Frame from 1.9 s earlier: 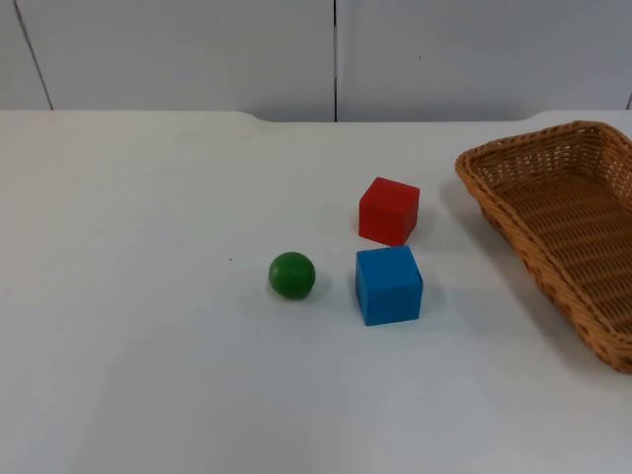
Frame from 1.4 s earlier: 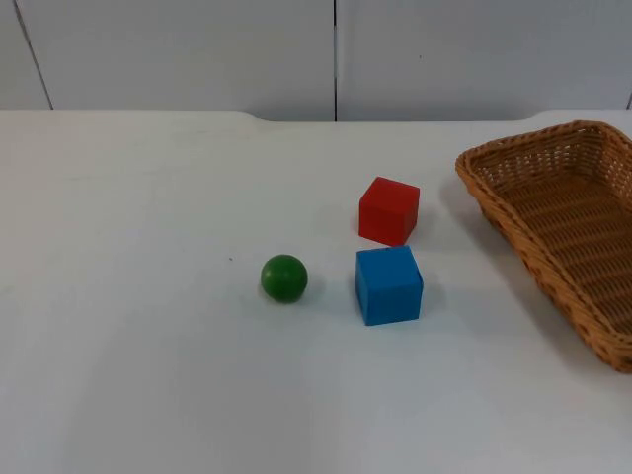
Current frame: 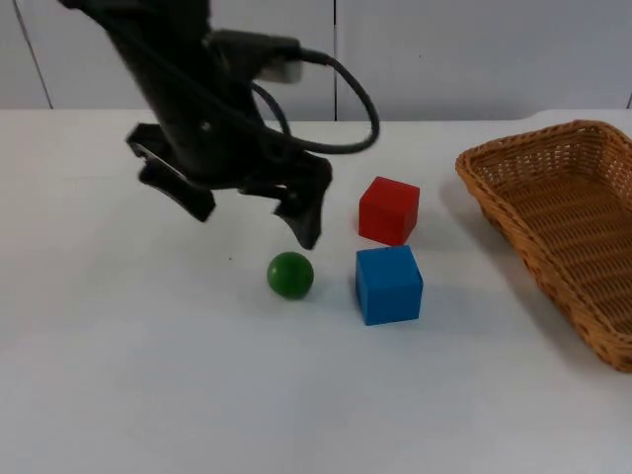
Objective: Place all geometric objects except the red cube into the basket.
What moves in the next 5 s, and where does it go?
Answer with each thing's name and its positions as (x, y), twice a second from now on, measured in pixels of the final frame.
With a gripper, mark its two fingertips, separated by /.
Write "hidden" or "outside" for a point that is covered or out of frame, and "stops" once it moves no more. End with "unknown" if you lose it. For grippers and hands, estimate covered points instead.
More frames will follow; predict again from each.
green ball: (290, 276) (291, 276) (290, 276) (273, 212) (358, 106) (500, 127) hidden (561, 239) (565, 251) stops
robot's left gripper: (218, 217)/(300, 237) (242, 253)/(318, 271) (252, 279)/(315, 293) (258, 230)/(297, 238) (342, 108)/(384, 116) (523, 138)/(566, 153) (576, 195)/(617, 214) (571, 191)/outside (515, 214)/(596, 249) (415, 148)/(494, 186) (262, 188)/(345, 220)

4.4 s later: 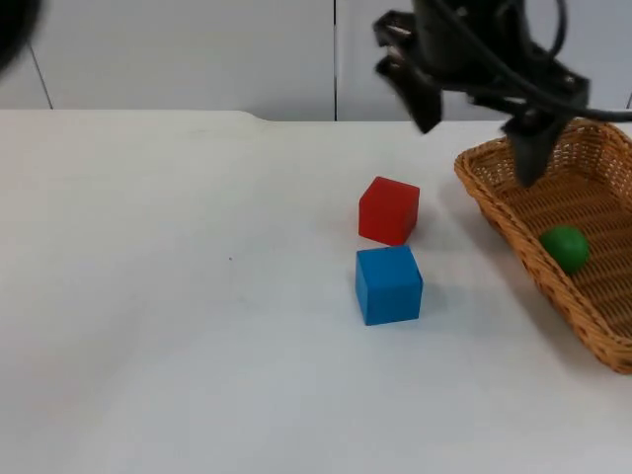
blue cube: (389, 285) (389, 285) (389, 285) (389, 285) (389, 285) (389, 285) (389, 285) (389, 284) (385, 263) (536, 113) (625, 56)
robot's left gripper: (439, 133)/(519, 170) (291, 192)/(372, 227) (27, 217)/(134, 221) outside outside outside outside outside outside stops
robot's right gripper: outside outside outside outside outside outside (421, 237)/(515, 218) (349, 298)/(428, 283) (359, 262)/(405, 254) (473, 14)/outside outside

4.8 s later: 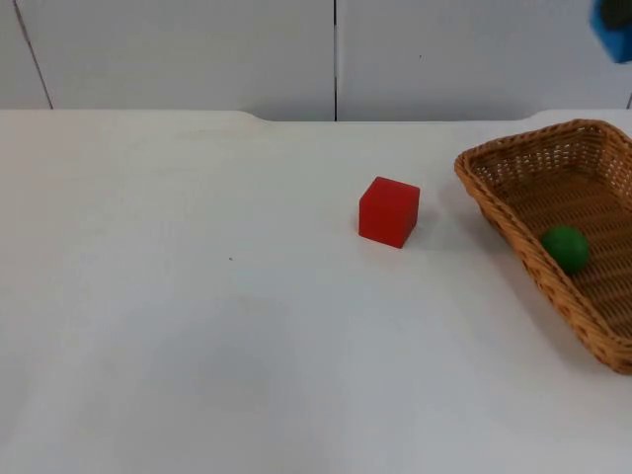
blue cube: (626, 23) (623, 105) (620, 187) (620, 223) stops
robot's right gripper: (620, 16)/outside outside (603, 218)/outside (597, 172)/outside outside outside outside outside outside outside outside

